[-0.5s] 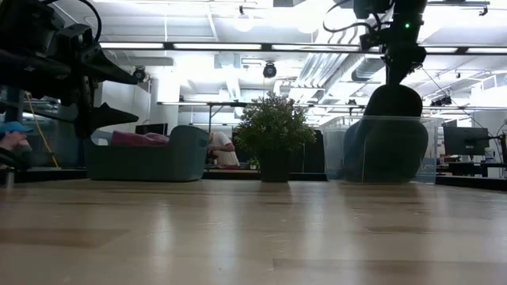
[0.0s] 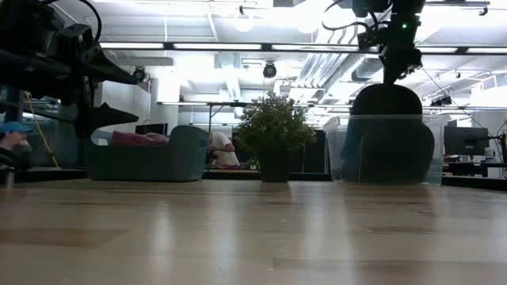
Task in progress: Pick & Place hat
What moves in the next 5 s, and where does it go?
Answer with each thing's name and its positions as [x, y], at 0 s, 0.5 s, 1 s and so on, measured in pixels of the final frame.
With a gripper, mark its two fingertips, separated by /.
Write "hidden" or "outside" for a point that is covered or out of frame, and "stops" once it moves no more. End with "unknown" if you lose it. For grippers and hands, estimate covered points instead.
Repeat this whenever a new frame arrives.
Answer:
black cap: [387, 123] [385, 132] [383, 141] stops
robot's right gripper: [386, 90]/[385, 89] [386, 91]/[386, 91] [381, 110]/[381, 110] [383, 118]/[383, 118] [388, 119]/[388, 119] [388, 119]/[390, 120] [388, 99]/[391, 101] [367, 49]/[368, 54] [400, 6]/[400, 7] [403, 4]/[403, 4] [374, 20]/[374, 20]

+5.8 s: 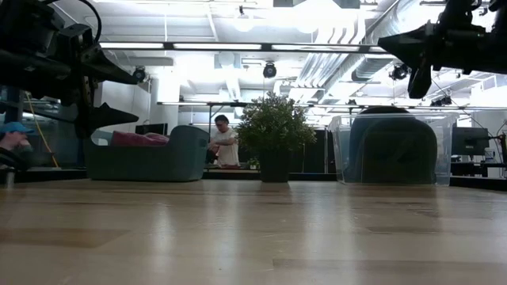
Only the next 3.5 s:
robot's right gripper: [378, 42]/[378, 42] [392, 29]/[392, 29] [389, 68]/[389, 68] [394, 74]/[394, 74] stops

